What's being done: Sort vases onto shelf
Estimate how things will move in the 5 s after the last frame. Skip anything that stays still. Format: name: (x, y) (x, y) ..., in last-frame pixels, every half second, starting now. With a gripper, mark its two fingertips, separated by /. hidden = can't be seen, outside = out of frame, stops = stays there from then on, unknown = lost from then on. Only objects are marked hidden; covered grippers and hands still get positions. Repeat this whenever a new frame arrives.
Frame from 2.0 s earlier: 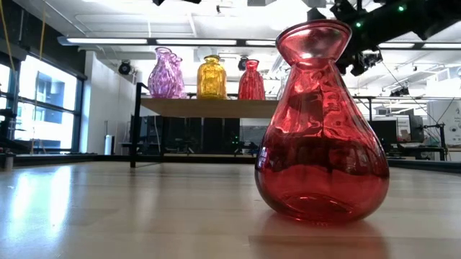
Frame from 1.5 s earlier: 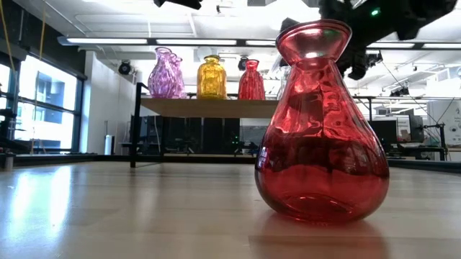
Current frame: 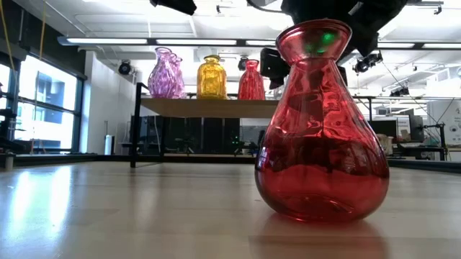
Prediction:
robot's right gripper: (271, 87)/(294, 92) (273, 89)/(296, 94) (271, 92)/(293, 97) (265, 96)/(292, 101) (264, 91)/(291, 98) (270, 75)/(296, 82) (270, 53)/(293, 67) (274, 34)/(294, 52) (275, 12)/(289, 41) outside/(323, 15) (285, 30)/(312, 45)

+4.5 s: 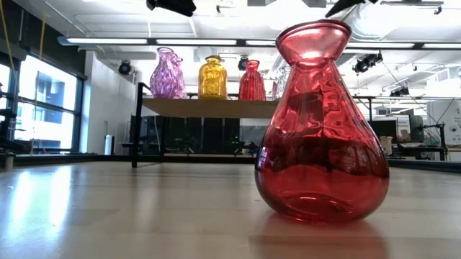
robot's right gripper: outside/(323, 15) (285, 30)/(312, 45) (282, 53)/(308, 62) (281, 59)/(302, 66) (281, 68)/(302, 74) (288, 72)/(310, 76) (293, 73)/(315, 76) (286, 56)/(306, 61) (301, 19)/(318, 27) (332, 18)/(343, 33) (345, 6)/(336, 33)

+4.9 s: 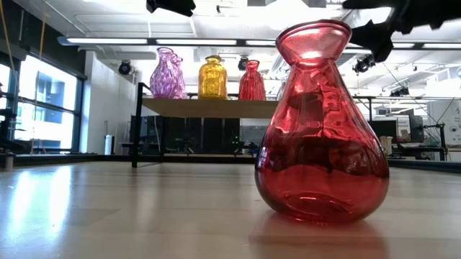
robot's left gripper: (192, 16)/(195, 10) (197, 17)/(199, 10) (212, 4)/outside outside outside outside outside outside outside outside outside
robot's right gripper: (339, 10)/(333, 36) (365, 6)/(351, 32) (368, 29)/(353, 54) (360, 70)/(355, 92) (360, 76)/(356, 98) stops

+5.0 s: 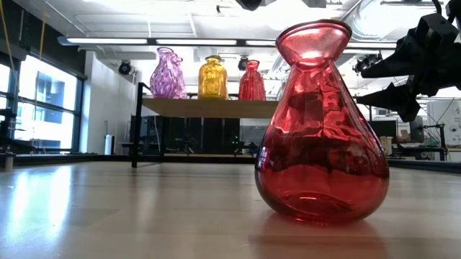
red bulbous glass vase: (322, 129) (322, 129) (320, 129) (311, 127) (303, 126) (304, 129) (304, 126) (283, 106) (256, 96) (256, 83) (257, 75)
robot's left gripper: outside (304, 23)/outside (299, 34)/outside (285, 57)/(254, 36) (286, 60)/(255, 40) (278, 58)/(264, 49) (266, 67)/(265, 67) (256, 41)/(255, 41) (243, 65)/(243, 65) (253, 57)/(252, 57) (251, 58)/(251, 58)

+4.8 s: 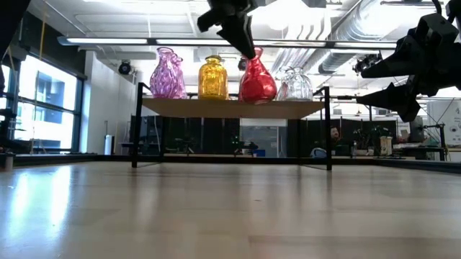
robot's left gripper: (253, 56)/(253, 56) (251, 54)/(251, 54) (250, 53)/(250, 53) (249, 55)/(249, 55) (248, 57)/(247, 58) (245, 61)/(244, 61) (247, 60)/(247, 60) (249, 59)/(249, 59) (250, 59)/(249, 60) (252, 58)/(249, 60) (253, 57)/(251, 59)

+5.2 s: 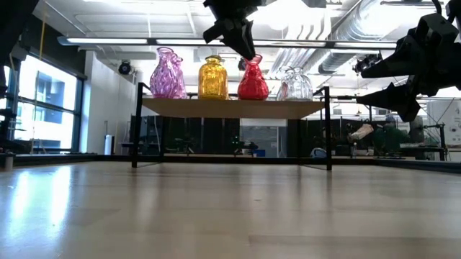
robot's left gripper: (253, 57)/(251, 59) (253, 53)/(251, 56) (246, 48)/(245, 49) outside outside (129, 11)/(129, 10) (130, 46)/(130, 45) (130, 64)/(130, 64) (130, 68)/(129, 68) stops

